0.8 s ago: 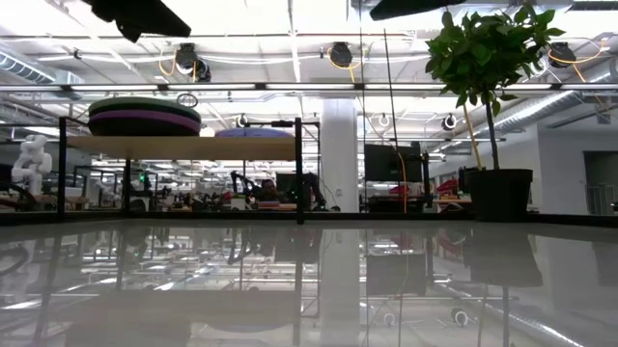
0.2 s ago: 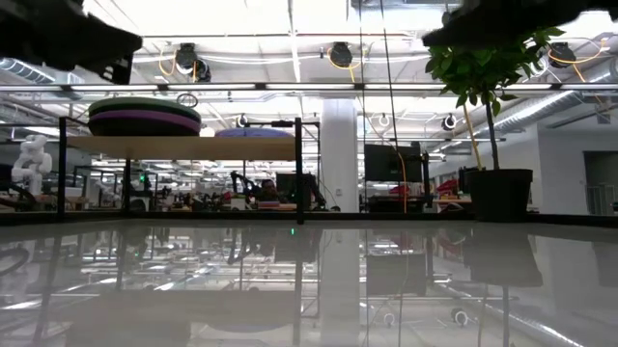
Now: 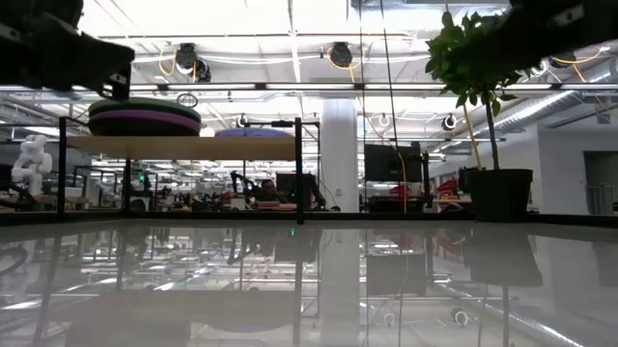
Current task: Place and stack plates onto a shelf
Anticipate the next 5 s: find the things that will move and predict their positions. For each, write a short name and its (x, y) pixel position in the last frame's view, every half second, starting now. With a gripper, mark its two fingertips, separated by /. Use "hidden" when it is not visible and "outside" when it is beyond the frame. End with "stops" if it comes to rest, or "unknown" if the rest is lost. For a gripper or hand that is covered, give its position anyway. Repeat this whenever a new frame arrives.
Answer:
robot's left gripper: (129, 51)/(129, 51) (136, 71)/(136, 71) (147, 68)/(147, 68) (133, 43)/(133, 43) (132, 54)/(132, 54) (131, 55)/(131, 55) (131, 57)/(131, 57) (131, 56)/(131, 56) (130, 60)/(130, 60) (126, 55)/(126, 55) (126, 70)/(126, 70)
robot's right gripper: (440, 49)/(440, 49) (465, 88)/(465, 88) (477, 97)/(477, 97) (483, 92)/(483, 92) (487, 84)/(487, 84) (494, 74)/(494, 74) (490, 83)/(490, 83) (484, 90)/(484, 90) (480, 92)/(480, 92) stops

